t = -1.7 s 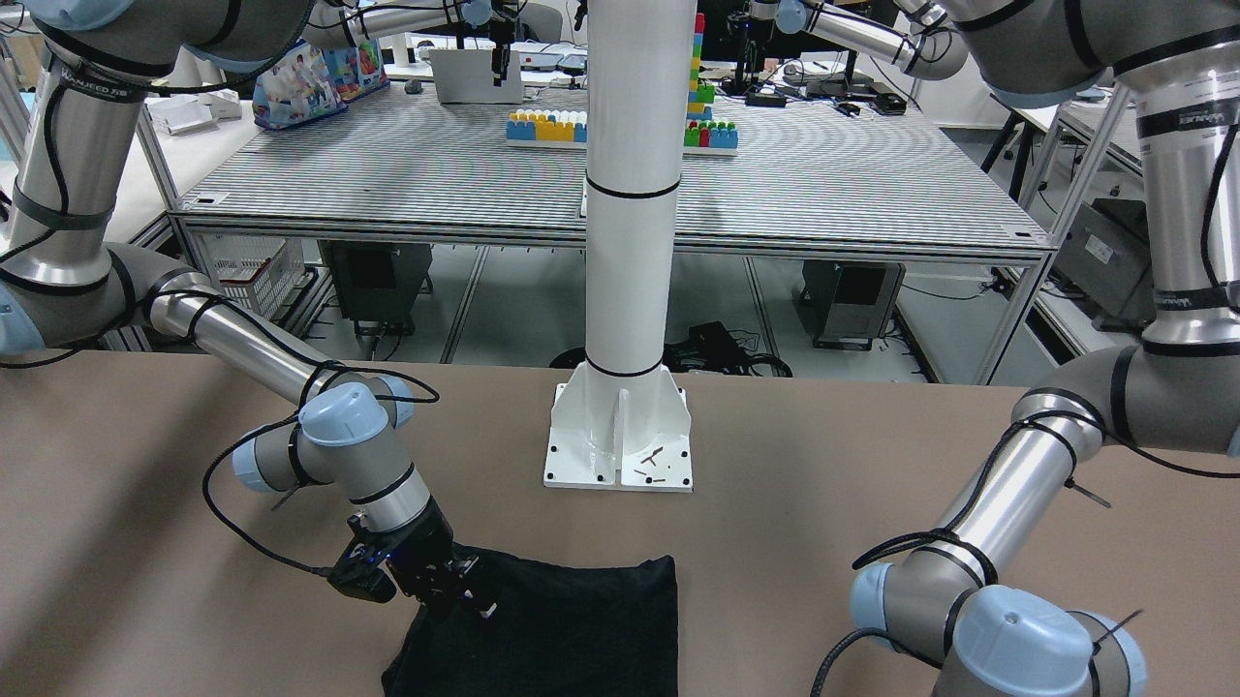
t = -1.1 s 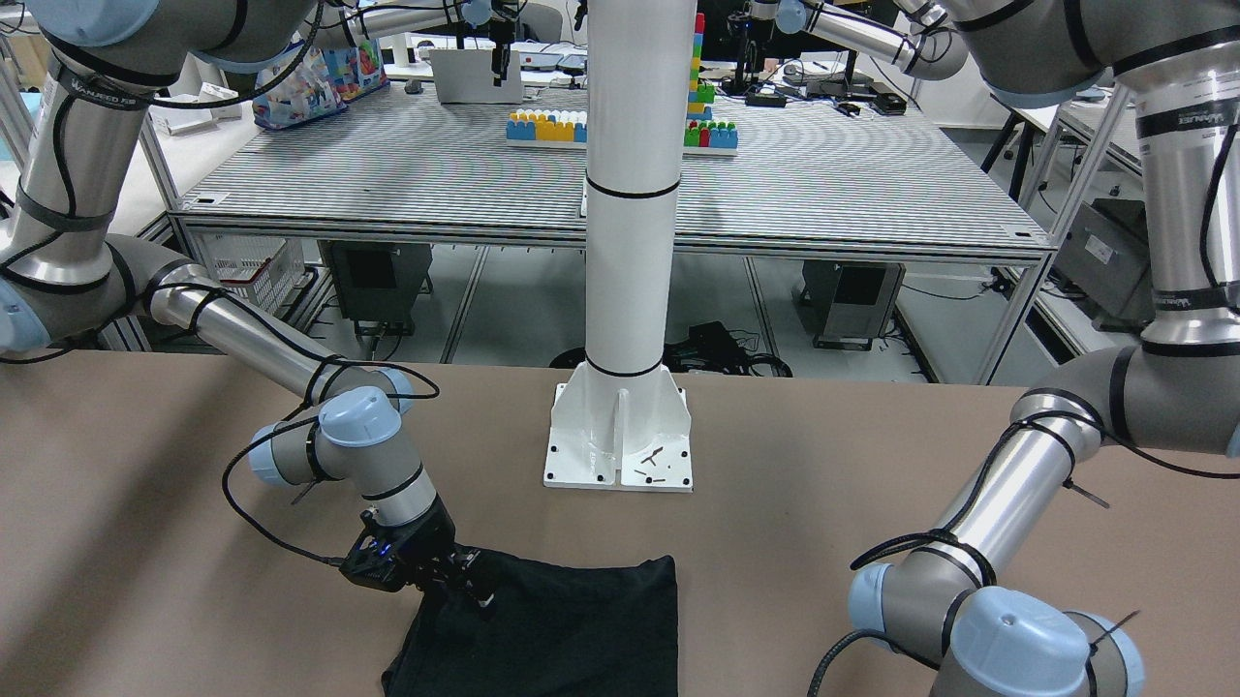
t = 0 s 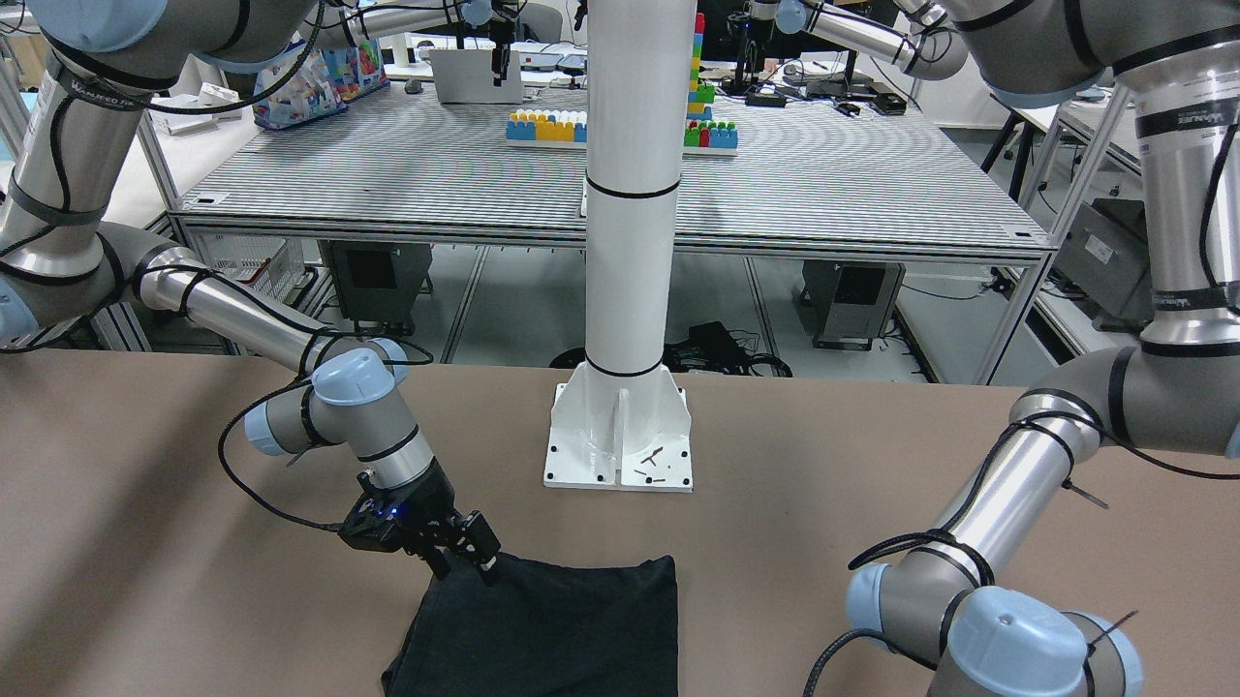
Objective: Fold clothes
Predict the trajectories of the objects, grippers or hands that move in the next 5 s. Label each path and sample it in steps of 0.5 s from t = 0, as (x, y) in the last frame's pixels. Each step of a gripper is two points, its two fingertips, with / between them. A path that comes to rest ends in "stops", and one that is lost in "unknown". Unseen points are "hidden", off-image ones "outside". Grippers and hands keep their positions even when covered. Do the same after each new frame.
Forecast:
black garment: (544, 631) (546, 632) (547, 632) (548, 633) (558, 635) (569, 636) stops
left gripper: (490, 569)/(446, 577) (495, 573)/(457, 580) (499, 577)/(468, 583) (503, 581)/(480, 586) (508, 583)/(490, 589) (513, 586)/(501, 591) stops
right gripper: outside outside outside outside outside outside outside outside (684, 666)/(736, 695) (684, 641)/(735, 673) (684, 608)/(733, 640)

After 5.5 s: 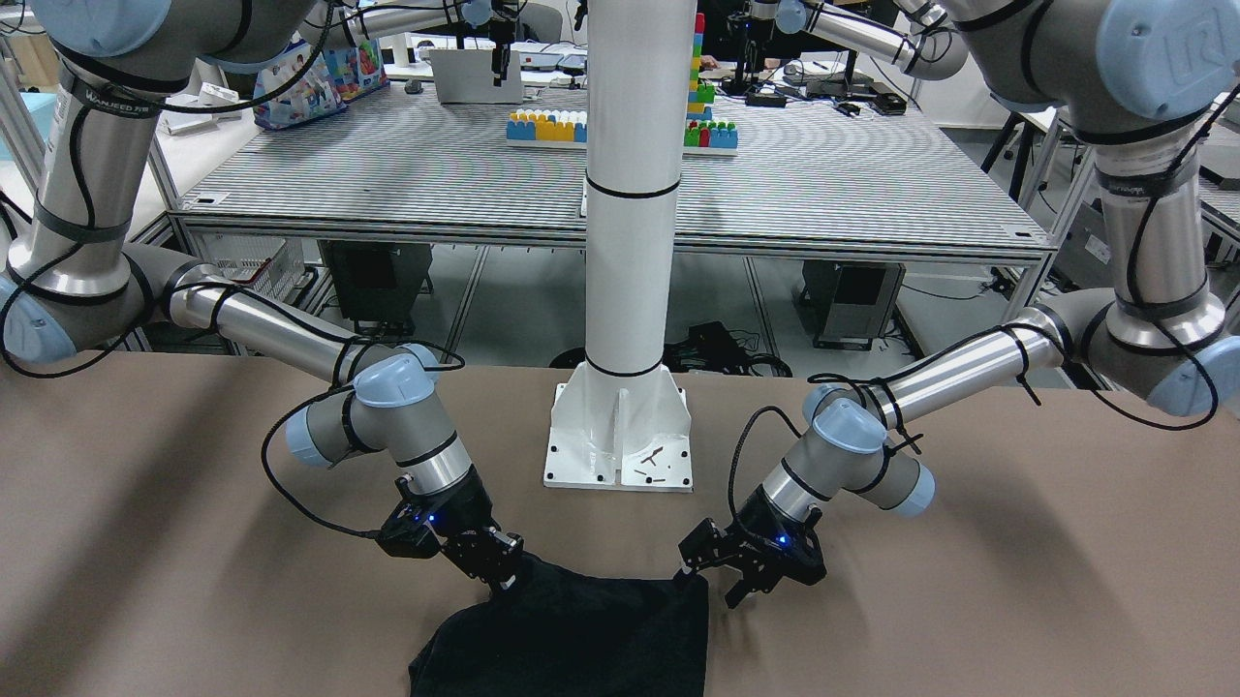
black garment: (573, 637) (573, 637) (569, 637) (564, 625) (561, 594) (554, 590) (543, 612) (532, 637) (522, 665) (512, 675) (514, 677)
left gripper: (513, 583)/(504, 589) (513, 583)/(504, 588) (513, 580)/(504, 586) (513, 553)/(504, 559) (513, 490)/(504, 497) (507, 479)/(497, 487) (495, 520)/(483, 526) (466, 587)/(453, 592) (428, 671)/(412, 675) (414, 695)/(395, 695) (424, 695)/(393, 695)
right gripper: (684, 571)/(730, 604) (684, 577)/(721, 607) (679, 570)/(698, 584) (679, 547)/(687, 553) (688, 501)/(694, 508) (685, 510)/(692, 519) (671, 572)/(680, 582) (657, 628)/(667, 636) (641, 681)/(653, 684) outside outside

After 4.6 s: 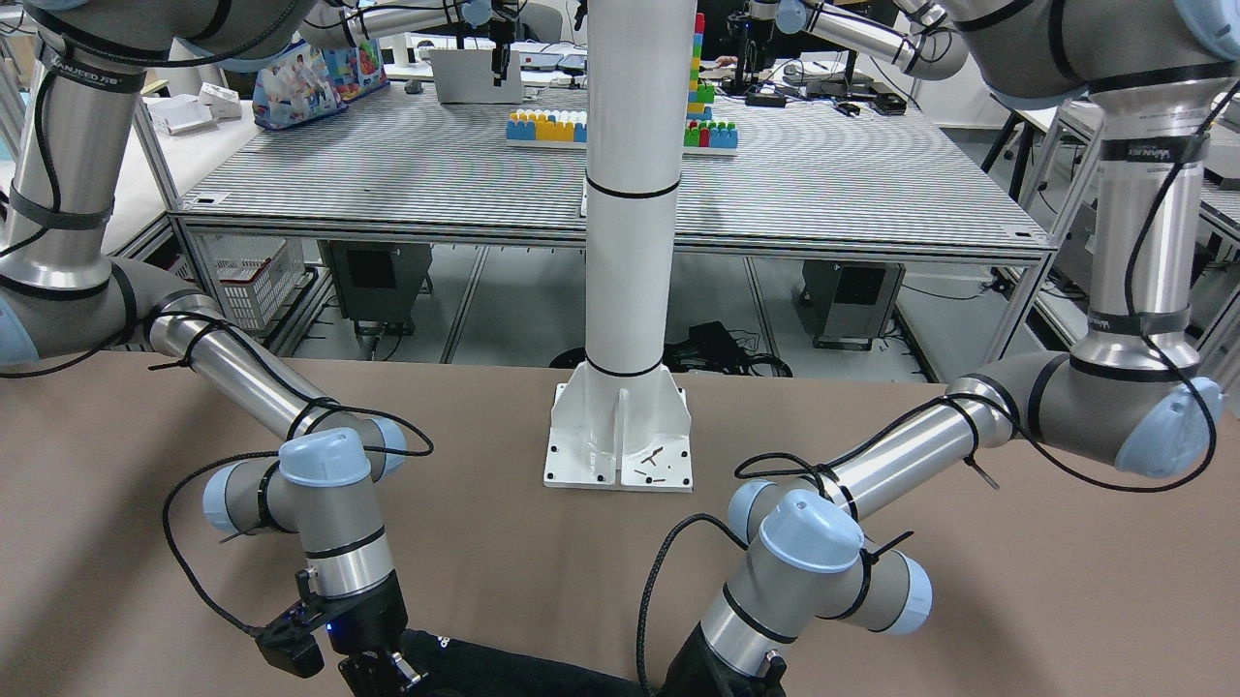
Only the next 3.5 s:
black garment: (510, 676) (515, 677) (519, 678) (519, 679) (519, 679) (508, 680) (493, 680) (484, 680)

